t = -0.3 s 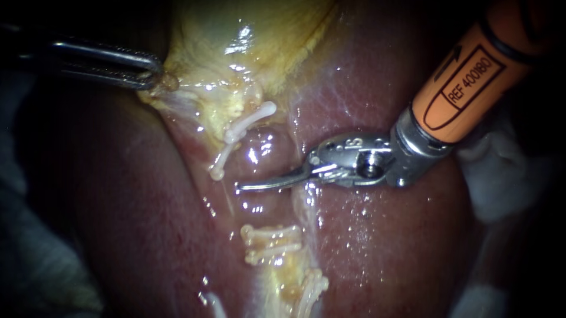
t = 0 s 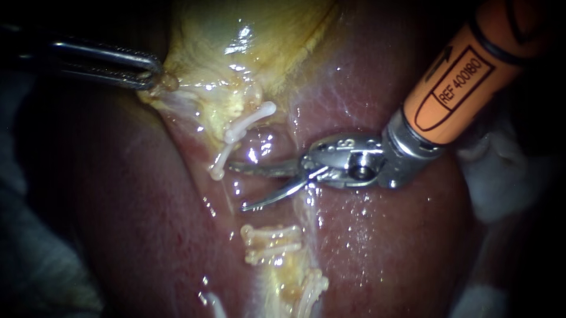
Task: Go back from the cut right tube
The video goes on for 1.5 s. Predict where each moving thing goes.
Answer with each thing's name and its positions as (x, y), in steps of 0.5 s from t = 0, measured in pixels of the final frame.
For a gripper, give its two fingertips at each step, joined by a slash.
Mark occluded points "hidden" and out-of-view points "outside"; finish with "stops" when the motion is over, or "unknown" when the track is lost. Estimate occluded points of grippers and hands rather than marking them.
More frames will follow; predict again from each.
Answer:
yellow-green gallbladder: (239, 55) (239, 55) (239, 55) (254, 59)
left gripper: (164, 68)/(158, 85) (164, 68)/(158, 85) (164, 67)/(157, 84) (197, 82)/(189, 98)
right gripper: (227, 166)/(241, 209) (276, 165)/(283, 215) (330, 160)/(334, 213) (345, 158)/(348, 211)

